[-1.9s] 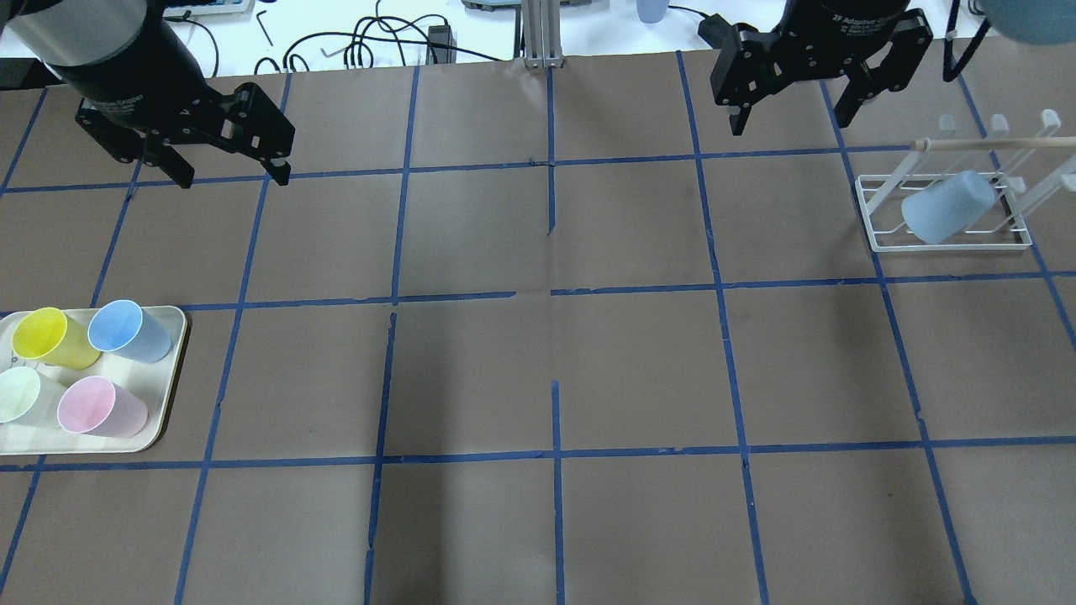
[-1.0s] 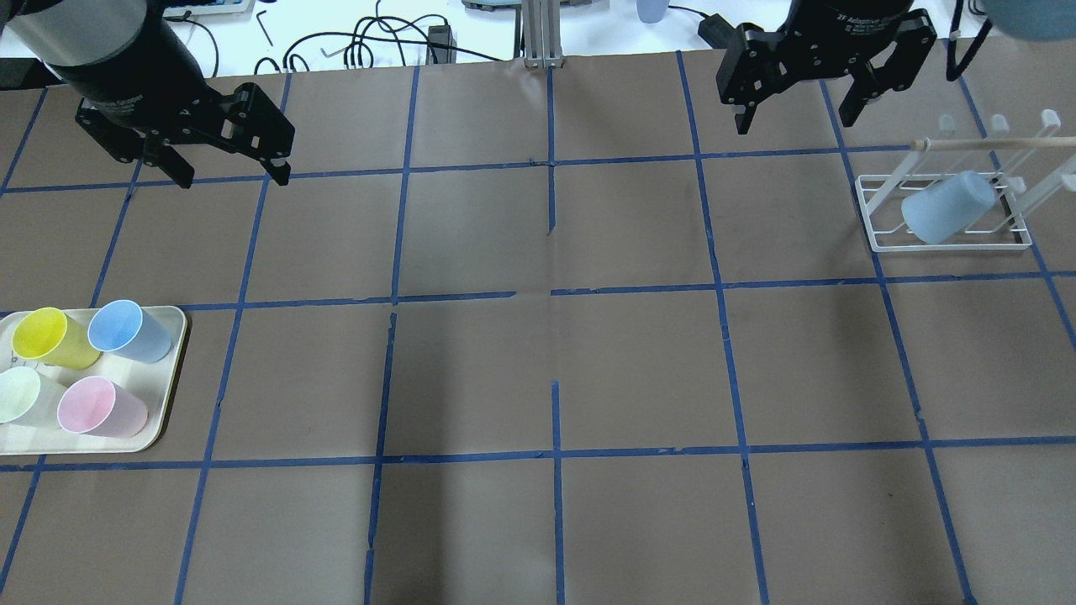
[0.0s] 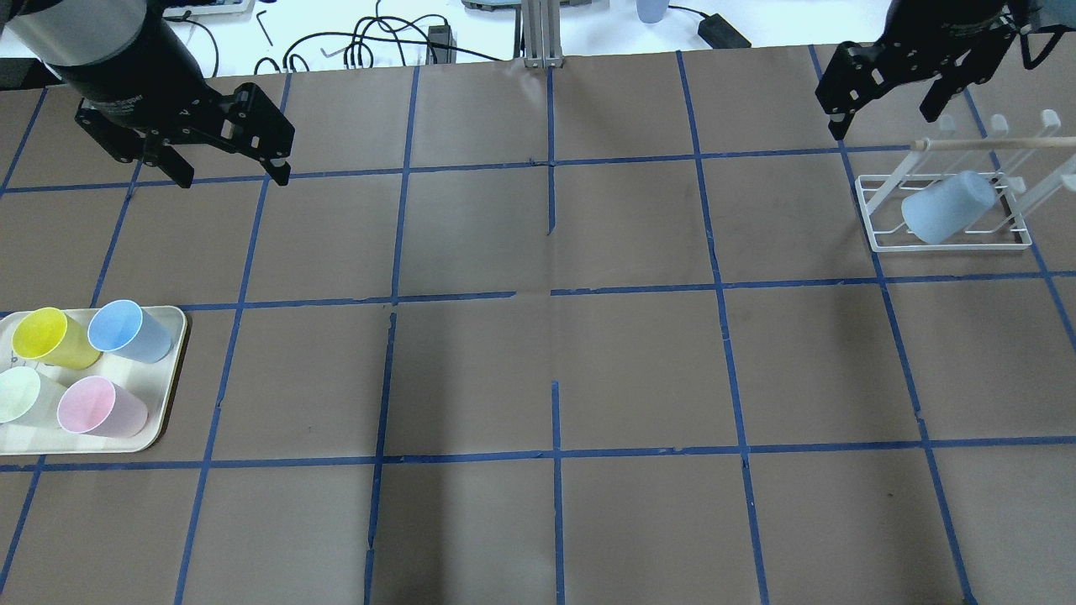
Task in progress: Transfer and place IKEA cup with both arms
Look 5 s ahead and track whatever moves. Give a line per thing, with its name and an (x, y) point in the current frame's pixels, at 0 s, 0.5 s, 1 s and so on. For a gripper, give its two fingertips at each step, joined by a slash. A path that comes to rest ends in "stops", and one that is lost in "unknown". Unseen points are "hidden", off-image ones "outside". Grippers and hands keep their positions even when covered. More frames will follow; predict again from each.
robot's right gripper: (839, 133)/(925, 117) (914, 155)/(982, 125) (965, 196)/(1007, 153) (973, 220)/(995, 170) (964, 215)/(982, 165) (957, 215)/(975, 166) (950, 221)/(967, 173) (948, 223)/(965, 176) stops

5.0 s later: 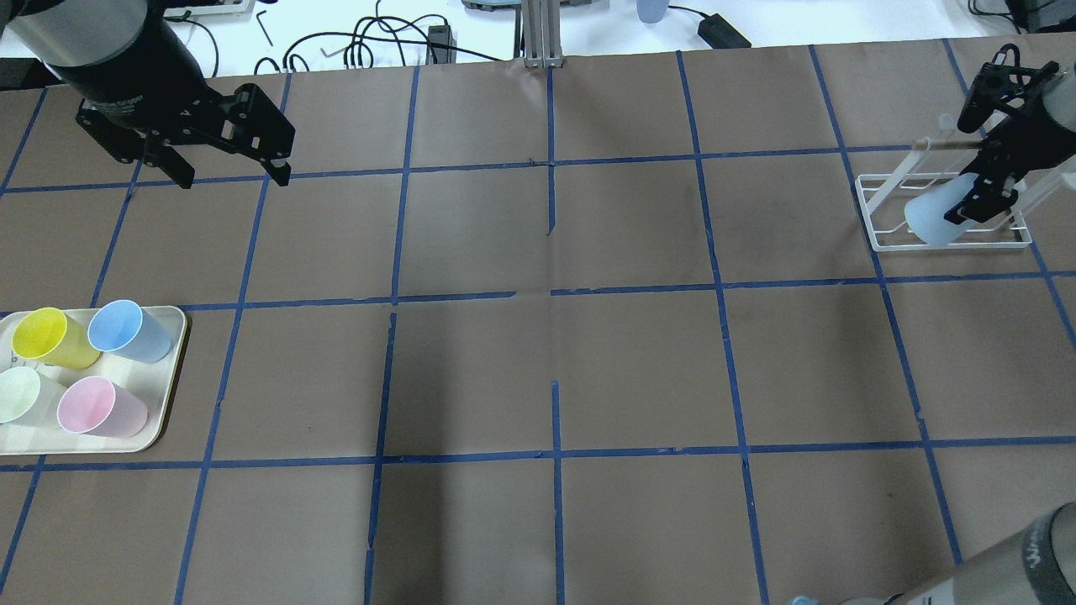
light blue cup: (950, 208) (955, 205) (970, 198) (999, 189) (1023, 180) (982, 180) (895, 175) (810, 189) (717, 211) (650, 202) (635, 204)
robot's left gripper: (195, 181)/(284, 179) (195, 181)/(284, 179) (195, 181)/(283, 178) (195, 181)/(283, 179) (195, 181)/(284, 178) (216, 185)/(298, 173) (261, 202)/(320, 161) (343, 188)/(366, 124) (412, 199)/(417, 138) (469, 198)/(466, 135) (502, 196)/(493, 130)
robot's right gripper: (951, 218)/(964, 182) (957, 215)/(971, 178) (977, 204)/(992, 167) (1010, 195)/(1026, 155) (1042, 178)/(1061, 138) (995, 179)/(1019, 148) (895, 154)/(924, 158) (810, 160)/(839, 194) (721, 170)/(754, 221) (649, 160)/(682, 216) (637, 166)/(670, 211)

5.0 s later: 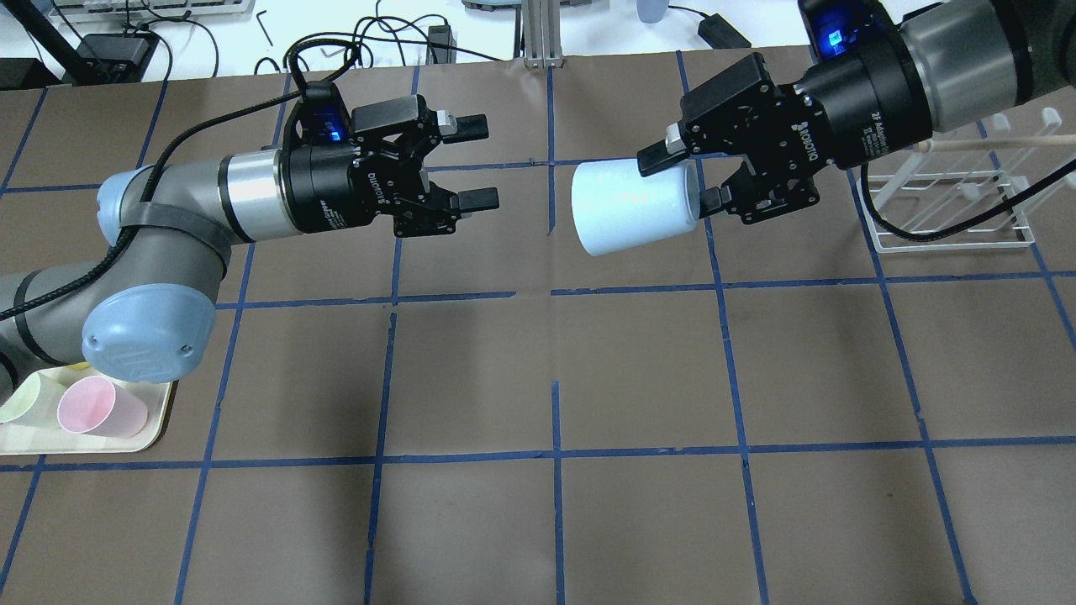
light blue cup: (635, 205) (626, 189) (619, 187) (612, 185) (603, 186) (593, 190) (583, 198) (582, 198) (581, 194) (577, 184) (554, 200)
robot's left gripper: (502, 194)/(492, 128) (536, 223)/(531, 163) (564, 232)/(560, 175) (575, 249)/(565, 198) (592, 254)/(576, 204) (593, 238)/(572, 186) (596, 226)/(579, 181) (601, 208)/(595, 191) (600, 205)/(595, 190) (598, 201)/(597, 197) (596, 206)/(596, 204)
robot's right gripper: (637, 166)/(670, 211) (632, 150)/(662, 195) (627, 147)/(657, 193) (617, 144)/(647, 189) (609, 142)/(638, 187) (599, 154)/(630, 197) (589, 162)/(620, 204) (588, 161)/(620, 204) (589, 156)/(624, 204) (592, 143)/(636, 204) (603, 135)/(648, 197)

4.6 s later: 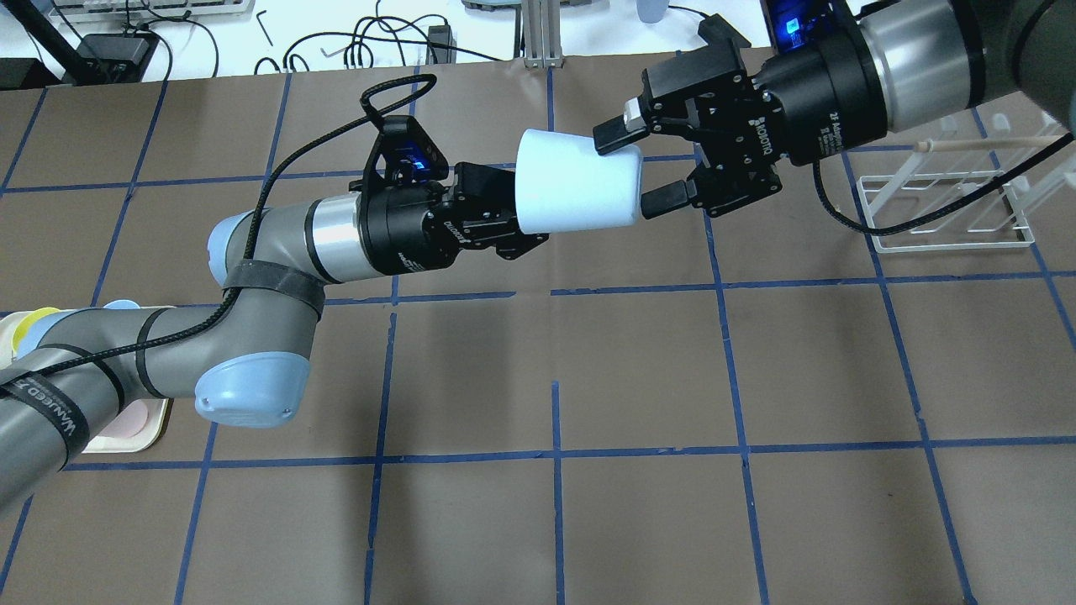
light blue cup: (577, 183) (551, 203) (526, 222) (478, 238) (351, 239) (190, 254) (57, 268) hidden (0, 326) stops
robot's left gripper: (598, 200)/(597, 198) (596, 208)/(595, 206) (569, 237)/(570, 235) (471, 255)/(473, 254) (341, 248)/(344, 248) (152, 262)/(155, 262) (17, 269)/(19, 270) outside outside outside outside
robot's right gripper: (593, 142)/(636, 204) (606, 134)/(652, 196) (648, 146)/(708, 196) (732, 207)/(809, 227) (768, 209)/(855, 216) (750, 180)/(841, 178) (751, 162)/(841, 154) (762, 193)/(856, 186) (763, 175)/(858, 168) (755, 154)/(847, 147) (755, 153)/(847, 147)

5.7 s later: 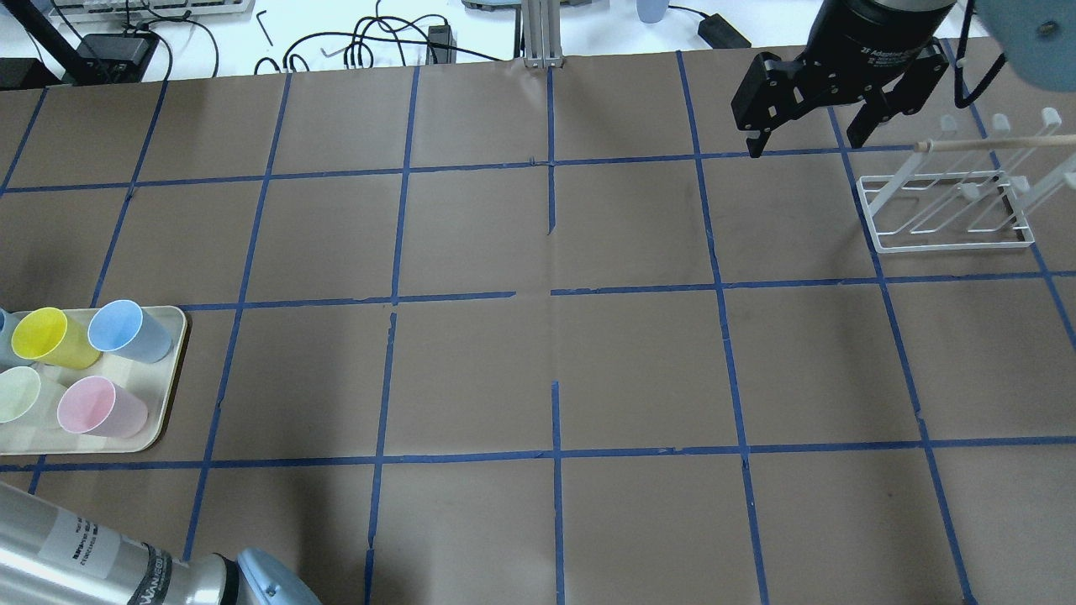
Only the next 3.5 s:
robot's left gripper: outside outside outside outside (56, 145)/(122, 147) (184, 175)/(261, 173) (202, 205)/(291, 198) (224, 200)/(313, 196)

